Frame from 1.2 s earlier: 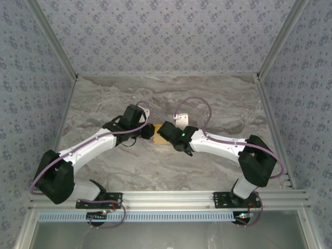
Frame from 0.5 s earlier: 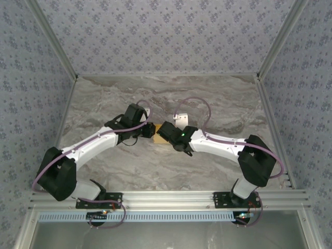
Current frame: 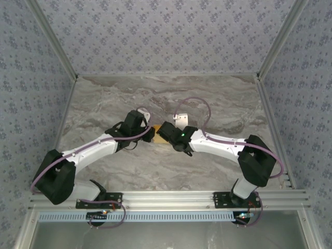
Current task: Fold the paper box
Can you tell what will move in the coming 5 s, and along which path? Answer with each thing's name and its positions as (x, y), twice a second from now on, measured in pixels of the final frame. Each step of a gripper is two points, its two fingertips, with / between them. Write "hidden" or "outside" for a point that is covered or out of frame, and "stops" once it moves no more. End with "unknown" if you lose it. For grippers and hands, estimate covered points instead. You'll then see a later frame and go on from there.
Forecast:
yellow paper box: (168, 134) (169, 132) (171, 131) (172, 131) (172, 131) (171, 131) (171, 130) stops
robot's left gripper: (152, 131)/(153, 132) (154, 129)/(155, 129) (154, 126)/(155, 126) (156, 125)/(157, 126) (156, 125)/(159, 126) (149, 130)/(155, 131) (151, 125)/(158, 124) (154, 124)/(159, 123) stops
robot's right gripper: (183, 132)/(184, 132) (185, 134)/(196, 133) (180, 138)/(194, 127) (179, 138)/(184, 121) (174, 137)/(175, 126) (172, 133)/(173, 125) (172, 133)/(173, 125) (172, 134)/(173, 124) (181, 121)/(184, 114) (181, 124)/(181, 123) (183, 123)/(183, 122)

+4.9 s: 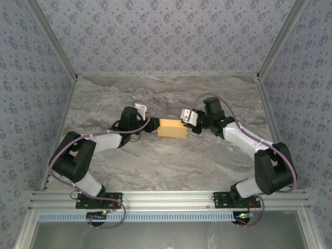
yellow paper box: (172, 128) (172, 127) (172, 127) (173, 127) (172, 127) (172, 128) (169, 132) (163, 143) stops
robot's left gripper: (156, 121)/(160, 122) (155, 121)/(160, 122) (155, 121)/(160, 122) (155, 121)/(160, 122) (155, 121)/(160, 122) (155, 121)/(160, 122) (146, 124)/(152, 124) (117, 116)/(133, 115) (104, 122)/(123, 124) (100, 123)/(117, 124) (97, 118)/(115, 118)
robot's right gripper: (183, 122)/(183, 122) (177, 125)/(177, 124) (168, 124)/(168, 122) (185, 120)/(186, 116) (183, 126)/(185, 117) (172, 126)/(172, 110) (173, 137)/(173, 128) (170, 153)/(168, 134) (195, 118)/(212, 104) (224, 126)/(243, 127) (224, 117)/(242, 119)

